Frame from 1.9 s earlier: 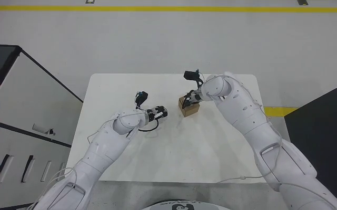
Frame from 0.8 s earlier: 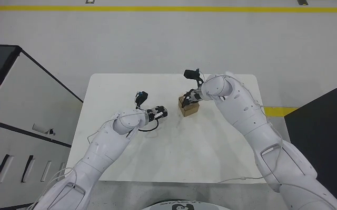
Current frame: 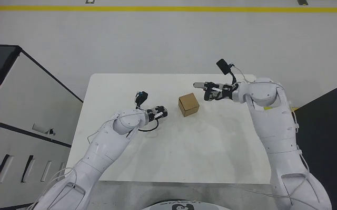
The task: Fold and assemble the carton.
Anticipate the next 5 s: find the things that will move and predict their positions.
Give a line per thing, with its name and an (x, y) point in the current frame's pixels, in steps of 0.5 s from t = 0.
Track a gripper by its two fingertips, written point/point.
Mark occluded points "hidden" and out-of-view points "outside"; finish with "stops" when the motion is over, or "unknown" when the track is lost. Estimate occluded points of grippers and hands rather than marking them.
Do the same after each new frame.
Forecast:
robot's left gripper: (167, 110)/(167, 110) (167, 110)/(170, 109) (164, 106)/(183, 111) (171, 103)/(188, 118) (172, 101)/(188, 120) (173, 92)/(187, 115) (173, 93)/(186, 117) (174, 93)/(188, 117) (177, 93)/(189, 115) (178, 94)/(190, 115) (182, 98)/(188, 109)
robot's right gripper: (193, 85)/(207, 96) (209, 79)/(214, 95) stops

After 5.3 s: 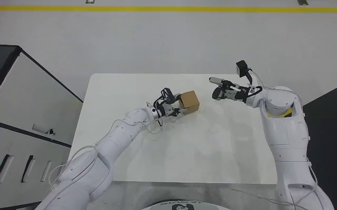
brown cardboard carton: (189, 102) (183, 102) (182, 102) (175, 100) (169, 97) (163, 96) (162, 96) (160, 97) (171, 94) (175, 88) (172, 85)
robot's left gripper: (181, 96)/(188, 108) (176, 95)/(181, 108) (175, 94)/(180, 107) (156, 85)/(162, 101) (155, 88)/(162, 107) (148, 85)/(156, 109) (145, 86)/(154, 111) (145, 86)/(154, 111) (160, 86)/(169, 114) (162, 77)/(172, 107) (154, 78)/(167, 108)

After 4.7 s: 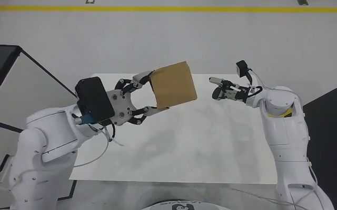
brown cardboard carton: (173, 86) (171, 85) (170, 84) (172, 90) (174, 96) (171, 91) (170, 92) (170, 93) (163, 94) (164, 84) (163, 79)
robot's left gripper: (156, 74)/(168, 104) (153, 77)/(165, 107) (153, 73)/(164, 100) (150, 74)/(164, 101) (155, 85)/(166, 114) (152, 80)/(161, 109) (148, 85)/(146, 110) (151, 81)/(159, 103) (149, 85)/(147, 108) (146, 76)/(150, 90) (143, 75)/(150, 84)

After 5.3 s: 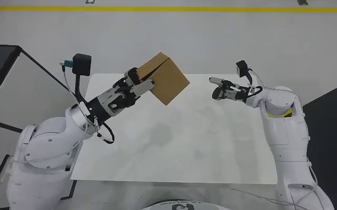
brown cardboard carton: (163, 78) (171, 90) (173, 102) (172, 100) (172, 97) (172, 92) (172, 84) (170, 80) (169, 76) (171, 88) (170, 93)
robot's left gripper: (144, 74)/(153, 81) (155, 82)/(154, 93) (159, 93)/(152, 104) (155, 82)/(156, 88) (160, 89)/(154, 101) (155, 80)/(161, 100) (150, 72)/(161, 103) (149, 69)/(165, 102) (149, 68)/(164, 96) (153, 85)/(166, 107) (155, 107)/(164, 112)

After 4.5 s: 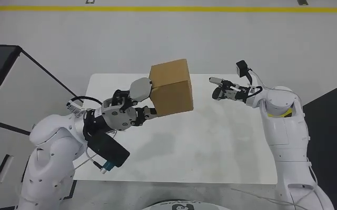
brown cardboard carton: (171, 88) (170, 93) (170, 99) (169, 104) (165, 92) (165, 92) (170, 100) (160, 81) (158, 78) (160, 82) (162, 86)
robot's left gripper: (153, 85)/(166, 107) (155, 107)/(164, 112) (150, 108)/(164, 111) (156, 122)/(163, 110) (152, 113)/(164, 110) (148, 105)/(161, 105) (158, 118)/(167, 109) (148, 104)/(164, 104) (134, 78)/(157, 93) (136, 77)/(159, 101) (146, 84)/(161, 107)

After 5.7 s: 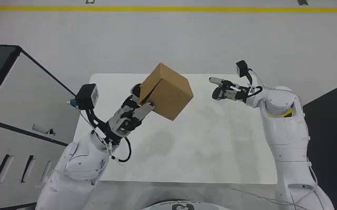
brown cardboard carton: (166, 91) (159, 86) (152, 80) (153, 82) (158, 86) (157, 91) (143, 93) (156, 91) (160, 93) (125, 85) (154, 87)
robot's left gripper: (150, 88)/(153, 102) (149, 88)/(151, 95) (143, 82)/(137, 82) (148, 89)/(132, 79) (155, 97)/(140, 81) (157, 104)/(137, 83) (153, 109)/(132, 83) (158, 104)/(139, 82) (158, 105)/(141, 85) (141, 104)/(117, 78) (154, 99)/(136, 79)

